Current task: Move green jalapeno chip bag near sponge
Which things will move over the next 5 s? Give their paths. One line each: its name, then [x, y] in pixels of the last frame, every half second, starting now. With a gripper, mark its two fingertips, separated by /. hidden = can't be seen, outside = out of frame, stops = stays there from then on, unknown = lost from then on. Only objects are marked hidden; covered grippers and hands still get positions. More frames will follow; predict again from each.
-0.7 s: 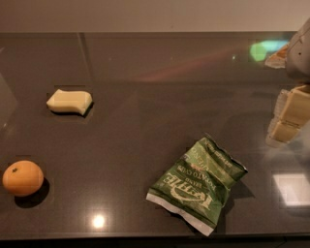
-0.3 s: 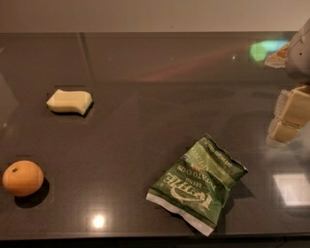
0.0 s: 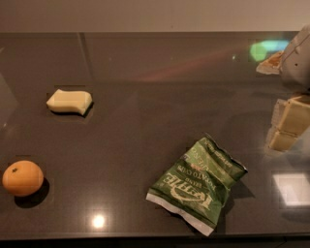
green jalapeno chip bag: [197, 184] [197, 184] [197, 184] [197, 184] [194, 182] [191, 174] [190, 158] [180, 135] [161, 115] [143, 103] [128, 100]
robot gripper: [257, 70]/[273, 153] [235, 89]/[263, 173] [216, 108]/[252, 191] [210, 120]/[249, 202] [209, 136]/[238, 195] [210, 146]/[226, 176] [214, 143]/[218, 150] [200, 117]/[203, 124] [178, 97]/[182, 102] [158, 84]/[162, 89] [142, 82]/[146, 87]

